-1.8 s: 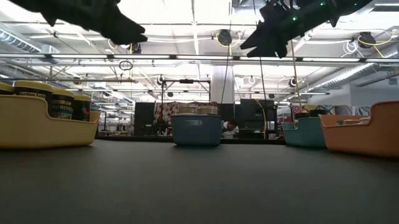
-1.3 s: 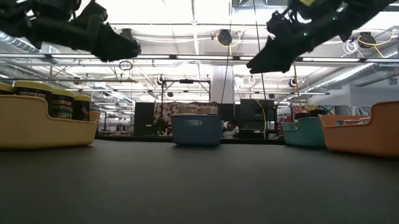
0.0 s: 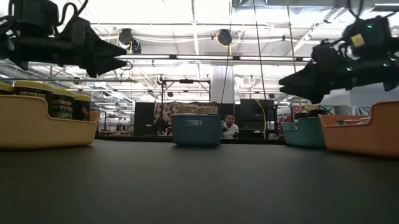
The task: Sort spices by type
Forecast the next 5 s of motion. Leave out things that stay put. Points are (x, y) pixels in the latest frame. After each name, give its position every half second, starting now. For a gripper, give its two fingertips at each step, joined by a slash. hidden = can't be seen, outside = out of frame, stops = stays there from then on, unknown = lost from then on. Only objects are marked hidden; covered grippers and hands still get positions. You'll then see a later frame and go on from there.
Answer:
left gripper: (127, 63)/(127, 52) (117, 63)/(119, 52) (115, 65)/(118, 56) (114, 72)/(118, 64) stops
right gripper: (279, 82)/(279, 90) (278, 76)/(279, 84) (279, 72)/(278, 80) (279, 74)/(278, 79) (286, 81)/(286, 83) (295, 91)/(295, 93) (299, 98)/(300, 100) stops

